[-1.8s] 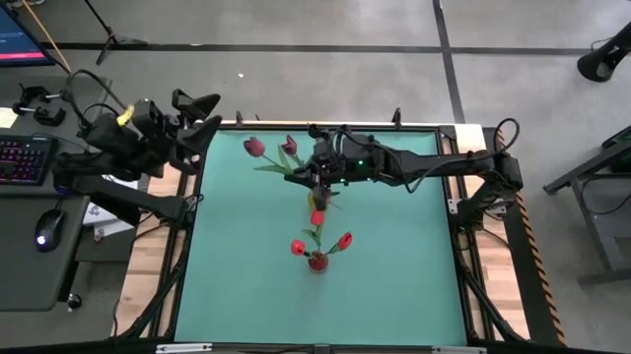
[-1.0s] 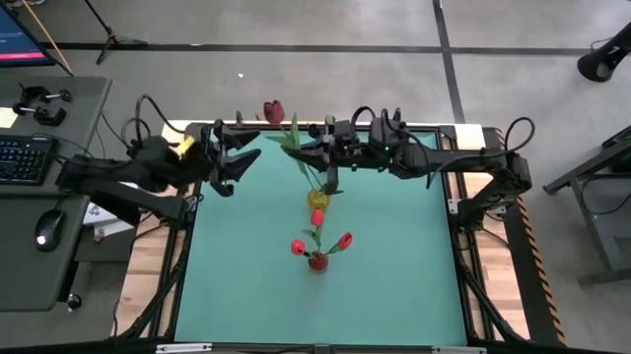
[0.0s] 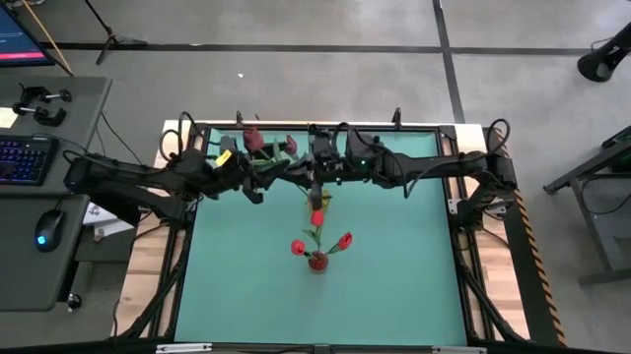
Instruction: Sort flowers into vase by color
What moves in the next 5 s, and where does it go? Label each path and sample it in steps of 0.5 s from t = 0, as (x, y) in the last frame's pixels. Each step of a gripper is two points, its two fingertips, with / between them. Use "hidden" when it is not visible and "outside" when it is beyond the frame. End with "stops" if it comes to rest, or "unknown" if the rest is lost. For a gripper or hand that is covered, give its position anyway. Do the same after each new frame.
dark purple tulip: (273, 162) (253, 156) (233, 151) (248, 155) (287, 166) (303, 173) (309, 183) (304, 185) (302, 185) (311, 185) (312, 192)
robot's left gripper: (288, 145)/(290, 160) (271, 141)/(271, 141) (234, 129)/(234, 129) (267, 156)/(267, 156) (300, 159)/(300, 159) (318, 163)/(318, 163) (315, 171)/(317, 179) (300, 169)/(302, 188) (298, 162)/(304, 179) (300, 172)/(305, 180) (296, 162)/(300, 170)
robot's right gripper: (277, 172)/(277, 172) (279, 176)/(279, 169) (309, 139)/(310, 113) (340, 126)/(339, 99) (336, 123)/(339, 101) stops

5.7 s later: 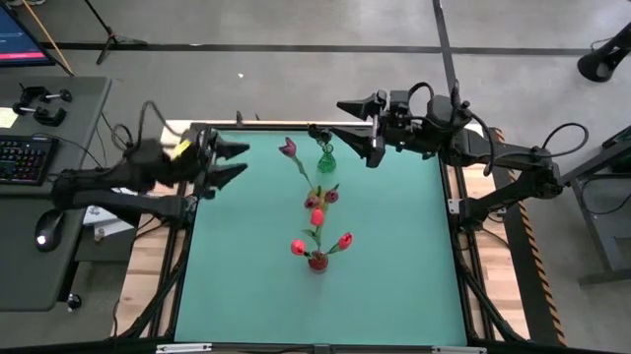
robot's left gripper: (252, 147)/(250, 164) (240, 172)/(240, 173) (230, 169)/(230, 169) (231, 170)/(231, 170) (231, 170)/(231, 170) (245, 184)/(245, 184) (247, 190)/(247, 190) stops
robot's right gripper: (333, 128)/(337, 105) (359, 137)/(361, 125) (397, 178)/(397, 178) (388, 189)/(388, 189) (393, 196)/(393, 196) (387, 207)/(387, 207) (395, 206)/(395, 206) (398, 198)/(398, 198) stops

